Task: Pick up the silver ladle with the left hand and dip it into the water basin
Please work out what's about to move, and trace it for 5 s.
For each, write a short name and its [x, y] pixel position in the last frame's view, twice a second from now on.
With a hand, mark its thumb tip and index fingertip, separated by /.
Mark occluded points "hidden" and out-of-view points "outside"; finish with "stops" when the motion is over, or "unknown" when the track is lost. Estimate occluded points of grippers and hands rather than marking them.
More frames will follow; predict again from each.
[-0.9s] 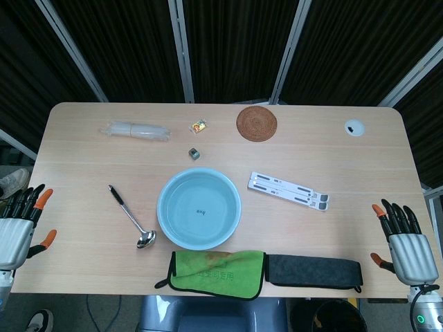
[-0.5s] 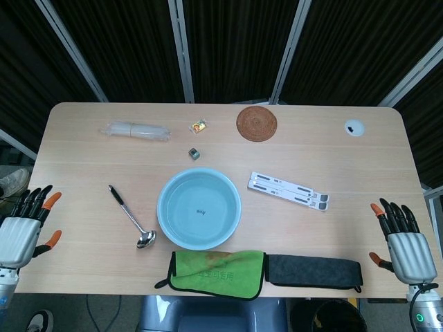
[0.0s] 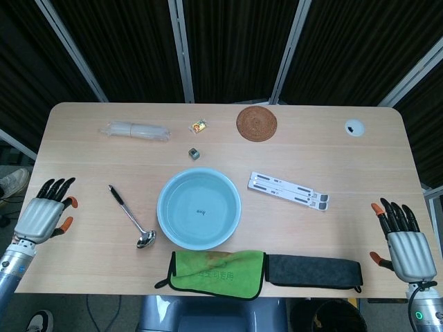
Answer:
silver ladle with black handle: [133, 219] [133, 219] [133, 219] [133, 219] [133, 219] [133, 219] [132, 219] [130, 221] [125, 227] stops
left robot hand: [71, 218]/[75, 206] [88, 207]/[93, 196] [107, 207]/[112, 194] [125, 211]/[130, 200] [125, 216]/[129, 208] [125, 217]/[129, 207] [125, 218]/[128, 207] [123, 221]/[126, 213] [113, 224]/[116, 218] [117, 225]/[119, 218] [117, 225]/[119, 219]
right robot hand: [371, 252]/[372, 203] [374, 252]/[375, 203] [373, 250]/[376, 201] [375, 250]/[378, 201] [378, 250]/[381, 201] stops

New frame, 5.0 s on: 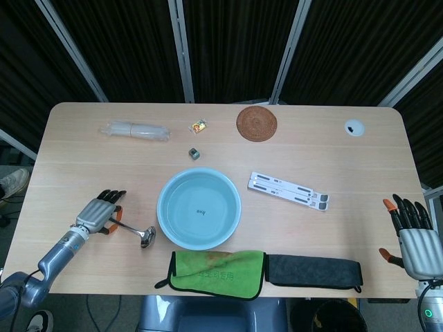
silver ladle with black handle: [126, 227] [123, 224] [121, 239] [118, 246] [121, 251] [130, 237] [143, 211] [162, 200] [172, 194] [183, 196] [184, 204]
left robot hand: [117, 225]/[119, 219] [112, 223]/[113, 219] [110, 238]/[112, 233] [108, 245]/[110, 240] [111, 250]/[112, 245] [119, 236]/[120, 231] [132, 211]/[133, 205] [150, 199]/[151, 194] [161, 194]/[162, 188] [171, 195]/[173, 190] [172, 202]/[173, 197]

